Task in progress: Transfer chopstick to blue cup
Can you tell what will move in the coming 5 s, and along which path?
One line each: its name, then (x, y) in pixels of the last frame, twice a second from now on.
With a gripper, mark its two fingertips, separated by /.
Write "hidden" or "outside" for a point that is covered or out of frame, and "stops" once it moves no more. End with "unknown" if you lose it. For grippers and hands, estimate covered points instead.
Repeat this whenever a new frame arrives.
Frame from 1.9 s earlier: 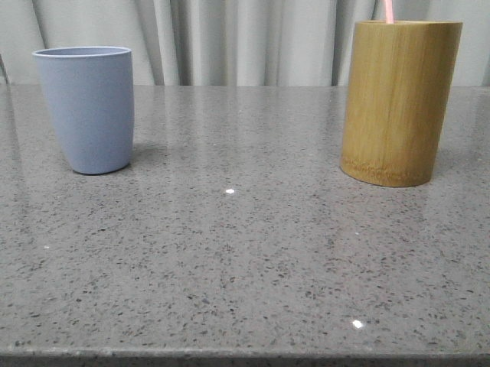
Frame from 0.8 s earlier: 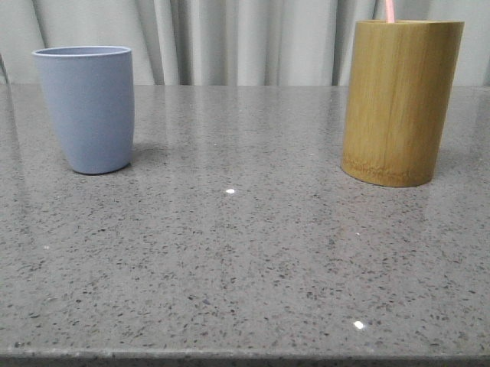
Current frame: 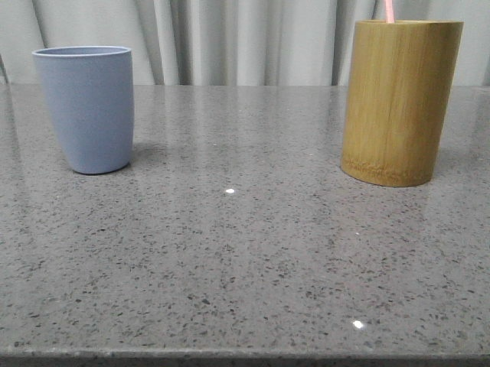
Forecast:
blue cup: (90, 109) (90, 109) (90, 109) (90, 109) (90, 109) (90, 109) (102, 93) (141, 88) (219, 100) (241, 109) (243, 111)
black gripper: outside outside outside outside (9, 30)/(57, 25) (31, 88)/(77, 83) (46, 73)/(73, 69) (90, 68)/(104, 65) (175, 78)/(190, 76) (198, 82)/(222, 80) outside

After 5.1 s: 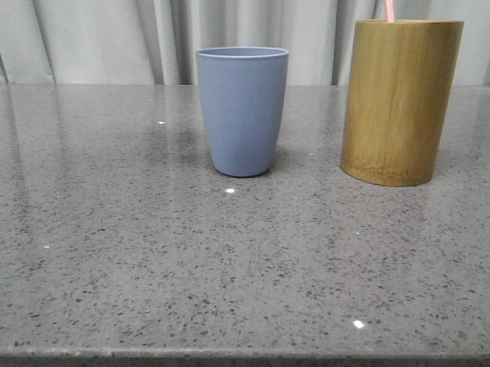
pink chopstick: (395, 67) (395, 67) (395, 67) (395, 67) (395, 67) (395, 67) (392, 60) (394, 6) hidden (249, 29) (229, 60)

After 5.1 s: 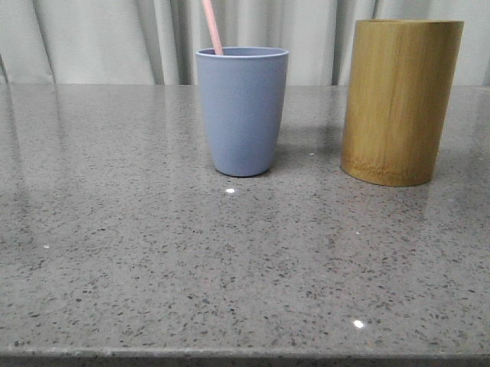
pink chopstick: (223, 70) (236, 70) (231, 70) stops

